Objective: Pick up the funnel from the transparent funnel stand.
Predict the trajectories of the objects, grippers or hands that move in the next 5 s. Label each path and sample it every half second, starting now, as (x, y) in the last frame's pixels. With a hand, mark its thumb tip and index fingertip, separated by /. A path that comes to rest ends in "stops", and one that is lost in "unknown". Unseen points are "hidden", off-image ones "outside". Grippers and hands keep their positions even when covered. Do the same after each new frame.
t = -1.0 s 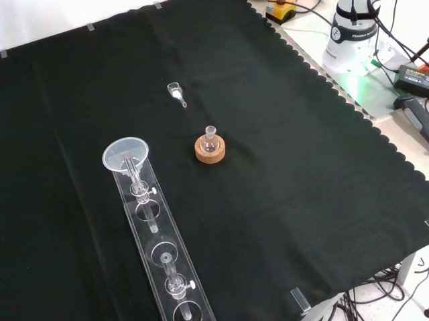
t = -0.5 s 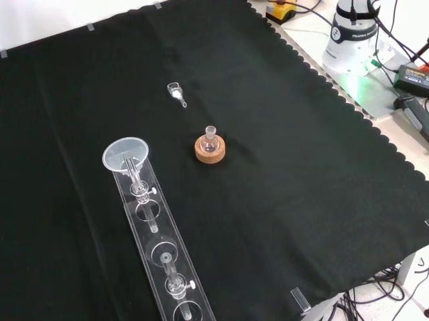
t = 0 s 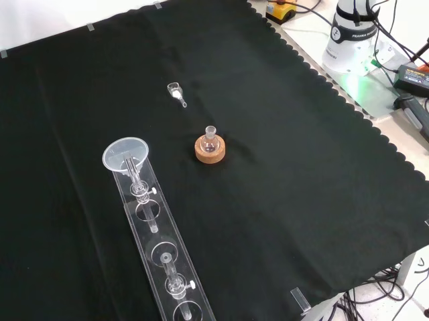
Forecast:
white five-fingered robot hand: outside outside (182, 31)/(109, 7) (159, 67)/(85, 45) (145, 101)/(70, 84) (144, 132)/(70, 124) (150, 157)/(77, 154) (158, 169)/(88, 168) (155, 169)/(86, 169) (155, 174)/(89, 172) (154, 182)/(96, 180)

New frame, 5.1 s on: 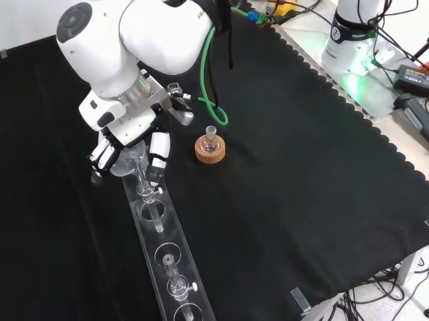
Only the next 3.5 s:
translucent plastic funnel: (125, 159) (129, 154) (133, 149) (136, 145) (137, 144) (135, 108) (147, 66) (172, 32)
transparent acrylic funnel stand: (167, 244) (157, 242) (146, 241) (138, 239) stops
glass tube with stopcock: (178, 288) (158, 289) (138, 290) (121, 291) stops
white five-fingered robot hand: (153, 184)/(97, 182) (153, 181)/(100, 174) (152, 178)/(103, 167) (151, 175)/(106, 160) (151, 175)/(109, 160) (145, 138)/(101, 119) (155, 97)/(109, 70) (177, 64)/(133, 35)

